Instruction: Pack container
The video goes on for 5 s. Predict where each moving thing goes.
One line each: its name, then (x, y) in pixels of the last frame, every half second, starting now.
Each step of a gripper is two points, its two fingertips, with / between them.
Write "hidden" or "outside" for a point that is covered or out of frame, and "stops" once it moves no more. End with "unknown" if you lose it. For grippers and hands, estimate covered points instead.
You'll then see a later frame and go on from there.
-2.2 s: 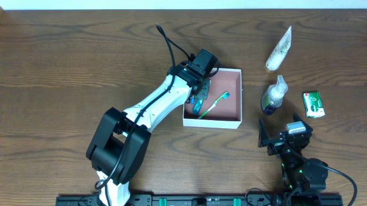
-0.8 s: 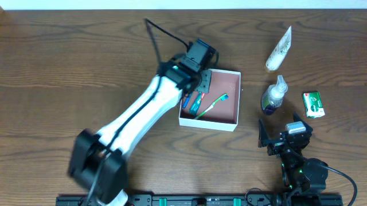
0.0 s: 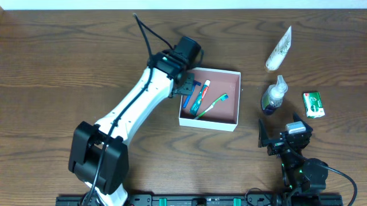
robot's left gripper: (174, 84)/(182, 86) (174, 86)/(182, 88) (176, 87)/(184, 89) (177, 91)/(185, 93) (181, 94)/(182, 94) stops

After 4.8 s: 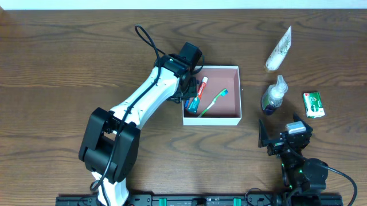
robot's left gripper: (183, 95)/(184, 95) (182, 94)/(185, 94) (181, 93)/(187, 93) (158, 83)/(172, 81) (120, 99)/(137, 96) (104, 135)/(121, 132) (108, 140)/(123, 138) (115, 131)/(138, 128) (115, 132)/(140, 128) (115, 133)/(140, 128) (115, 139)/(141, 134)

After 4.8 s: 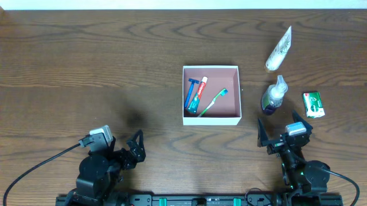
robot's right gripper: (260, 119)/(291, 111) (252, 123)/(285, 106) (252, 131)/(287, 108) (263, 77)/(294, 53) (260, 61)/(286, 45) (272, 59)/(303, 51) (274, 79)/(305, 73) (269, 81)/(298, 81) (267, 85)/(295, 86) (261, 86)/(289, 84) (263, 91)/(291, 88)

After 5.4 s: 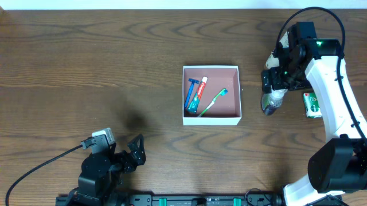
clear soap pump bottle: (274, 96) (274, 96) (274, 96) (273, 93) (271, 81) (256, 72) (242, 68) (235, 72) (233, 77) stops
robot's right gripper: (264, 89)/(292, 86) (271, 88)/(286, 86) (274, 91)/(284, 90) (275, 91)/(282, 90) (277, 77)/(284, 77) (258, 66)/(266, 65) (243, 59)/(250, 58) (234, 67)/(241, 66) (231, 65)/(238, 64) (232, 70)/(239, 69) (232, 68)/(239, 67)

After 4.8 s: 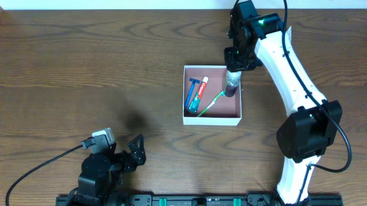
robot's right gripper: (232, 69)/(239, 68) (232, 66)/(238, 65) (232, 67)/(239, 67) (232, 67)/(238, 66) (230, 67)/(240, 66) (232, 67)/(238, 66) (232, 66)/(238, 66) (232, 66)/(238, 65) (231, 65)/(237, 64) (231, 62)/(237, 60) (233, 63)/(239, 60)

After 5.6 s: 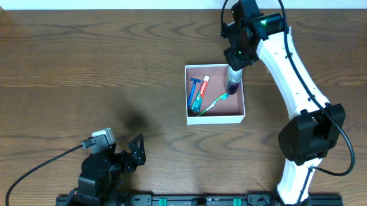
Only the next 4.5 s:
white tube with gold cap: (279, 50) (279, 50) (279, 50) (279, 50) (279, 50) (279, 50) (280, 50) (280, 50) (280, 51) (296, 50)
robot's right gripper: (233, 64)/(241, 60) (232, 64)/(244, 58) (232, 57)/(249, 51) (281, 29)/(303, 30) (280, 39)/(299, 42) (284, 37)/(301, 41) (287, 36)/(303, 40) (283, 43)/(293, 45) (286, 44)/(286, 44) (308, 46)/(308, 46)

